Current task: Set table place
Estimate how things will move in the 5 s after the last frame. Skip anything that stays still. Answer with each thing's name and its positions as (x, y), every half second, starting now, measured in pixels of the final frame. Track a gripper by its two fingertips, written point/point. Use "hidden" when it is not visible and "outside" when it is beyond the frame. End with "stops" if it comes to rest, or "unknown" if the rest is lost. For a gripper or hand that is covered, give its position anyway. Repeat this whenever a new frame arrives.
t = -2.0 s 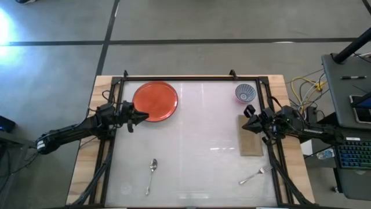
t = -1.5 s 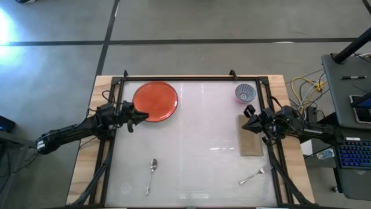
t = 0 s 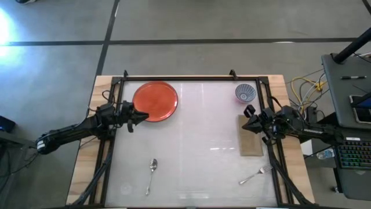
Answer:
orange plate: (155, 102) (155, 102) (155, 102) (155, 102) (155, 102) (155, 102) (155, 102) (155, 102) (156, 102) (160, 105) (165, 108)
robot's left gripper: (149, 116)/(149, 117) (149, 116)/(150, 117) (149, 116)/(150, 117) (149, 116)/(149, 117) (145, 105)/(145, 106) (134, 86)/(134, 87) (153, 91)/(154, 92) (144, 77)/(145, 77) (137, 84)/(138, 84) (139, 87)/(139, 87) (151, 95)/(151, 95)

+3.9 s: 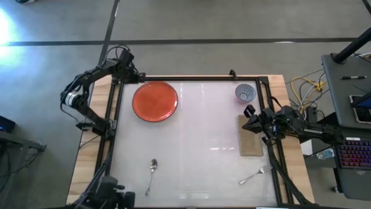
orange plate: (155, 102) (159, 105) (164, 107) (170, 111) (176, 115) (180, 118) stops
robot's left gripper: (136, 83)/(138, 82) (138, 86)/(138, 86) (148, 94)/(148, 94) (159, 103)/(159, 103) (159, 98)/(159, 98) (160, 97)/(160, 97) (161, 97)/(161, 97) (161, 97)/(161, 97) (161, 97)/(161, 97) (160, 96)/(160, 96) (160, 101)/(160, 101)
robot's right gripper: (242, 127)/(242, 127) (242, 127)/(242, 127) (242, 127)/(242, 127) (242, 127)/(242, 127) (241, 122)/(241, 122) (252, 88)/(252, 88) (252, 88)/(252, 88) (245, 94)/(245, 94) (226, 100)/(226, 100) (208, 99)/(208, 99) (202, 102)/(202, 102)

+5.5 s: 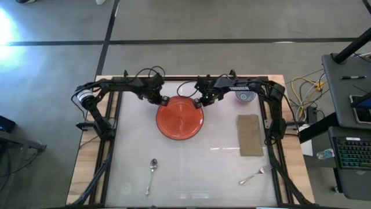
orange plate: (180, 118) (181, 121) (187, 132) (188, 136) (190, 138) stops
robot's left gripper: (162, 103)/(162, 103) (164, 108)/(164, 108) (169, 118)/(169, 118) (170, 122)/(170, 122) (172, 123)/(172, 123) (171, 121)/(171, 121) (174, 115)/(174, 115) (175, 114)/(175, 114) stops
robot's right gripper: (203, 105)/(203, 105) (202, 111)/(202, 111) (207, 117)/(207, 117) (209, 123)/(209, 123) (212, 121)/(212, 121) (212, 113)/(212, 113) (226, 100)/(226, 100) (238, 94)/(241, 92) (235, 95)/(239, 94) (233, 97)/(237, 95) (236, 101)/(239, 99)

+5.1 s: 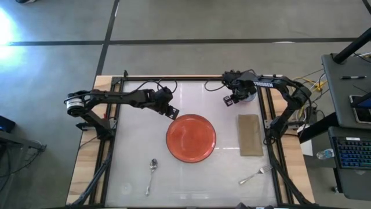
small blue striped bowl: (245, 93) (242, 96) (233, 101) (224, 104) hidden hidden hidden hidden (190, 136) stops
robot's left gripper: (174, 112)/(174, 112) (173, 112)/(174, 112) (174, 111)/(175, 111) (174, 111)/(174, 112) (159, 111)/(159, 111) (155, 123)/(155, 123) (156, 133)/(156, 133) stops
robot's right gripper: (237, 101)/(239, 100) (237, 102)/(237, 102) (224, 108)/(224, 108) (213, 116)/(213, 116) (211, 127)/(211, 127) (201, 143)/(201, 143) (193, 147)/(193, 147) (192, 148)/(192, 148) stops

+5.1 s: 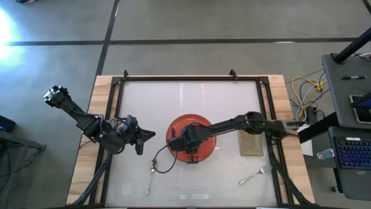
robot's left gripper: (155, 134)/(155, 134) (155, 134)/(155, 134) (157, 136)/(157, 136) (159, 139)/(159, 139) (159, 139)/(159, 139) (152, 156)/(153, 156) (152, 166)/(152, 166) (156, 164)/(156, 164) (154, 163)/(154, 163) (153, 167)/(153, 167) (152, 172)/(152, 172)
robot's right gripper: (191, 148)/(191, 145) (190, 145)/(190, 142) (207, 140)/(208, 138) (230, 161)/(231, 159) (239, 174)/(240, 173) (235, 172)/(236, 171) (232, 171)/(233, 169) (226, 169)/(227, 168) (221, 169)/(223, 168) (213, 166)/(214, 165) (206, 170)/(207, 169)

